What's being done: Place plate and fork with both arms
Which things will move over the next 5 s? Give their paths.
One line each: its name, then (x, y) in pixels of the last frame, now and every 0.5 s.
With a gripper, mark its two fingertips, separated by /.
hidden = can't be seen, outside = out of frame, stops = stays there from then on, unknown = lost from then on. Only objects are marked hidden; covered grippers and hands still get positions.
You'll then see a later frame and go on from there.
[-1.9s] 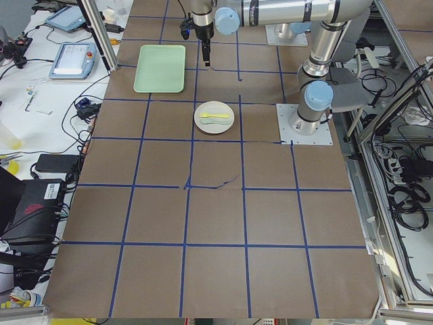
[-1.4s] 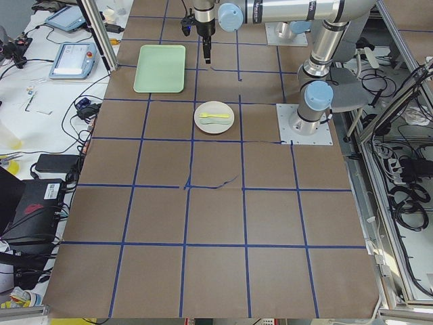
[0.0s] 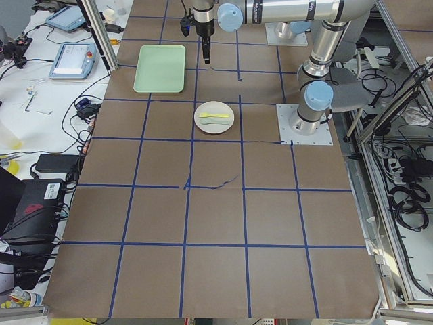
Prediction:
round white plate: (214, 117) (214, 117) (214, 117) (214, 117) (214, 117) (214, 117) (214, 117) (209, 114) (197, 103) (182, 86) (170, 72)
yellow plastic fork: (214, 116) (214, 116) (214, 116) (214, 116) (214, 116) (214, 116) (214, 116) (210, 113) (197, 102) (185, 87) hidden
pale green spoon: (215, 122) (215, 122) (215, 122) (215, 122) (215, 122) (215, 122) (215, 122) (211, 119) (198, 108) (186, 93) hidden
right gripper: (207, 64)/(207, 60) (206, 70)/(206, 65) (206, 83)/(206, 78) (209, 110)/(209, 104) (212, 136)/(212, 130) (212, 138)/(212, 133) (212, 136)/(212, 132) (207, 132)/(207, 129) (194, 122)/(194, 119) (179, 105)/(179, 102) (168, 89)/(168, 86)

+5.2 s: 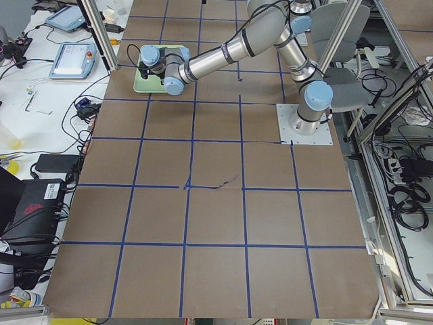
right gripper: (162, 81)/(162, 79) (161, 84)/(161, 80) (161, 86)/(161, 82) (160, 89)/(160, 83) (168, 93)/(167, 89) (172, 95)/(171, 91) stops
left gripper: (204, 4)/(204, 1) (194, 11)/(194, 8) (184, 19)/(184, 15) (173, 26)/(174, 23) (168, 44)/(169, 40) (167, 54)/(167, 50) (167, 60)/(167, 56) (168, 65)/(168, 62) (168, 65)/(168, 63) (168, 62)/(168, 61) (168, 57)/(168, 55)

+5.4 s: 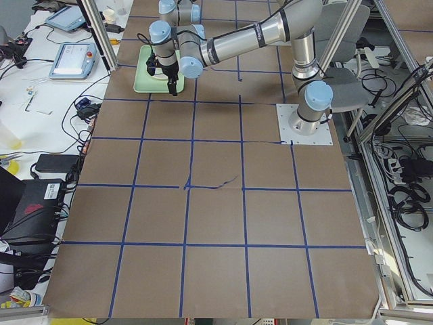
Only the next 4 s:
right gripper: (175, 96)/(174, 91) (175, 97)/(174, 92) (175, 98)/(174, 93) (175, 99)/(174, 94) (177, 97)/(176, 92) (179, 94)/(178, 89) (192, 79)/(191, 75) (204, 66)/(203, 61) (213, 59)/(212, 55)
left gripper: (168, 53)/(168, 51) (167, 51)/(167, 49) (166, 50)/(166, 47) (165, 49)/(165, 45) (170, 40)/(170, 36) (175, 31)/(175, 27) outside outside outside

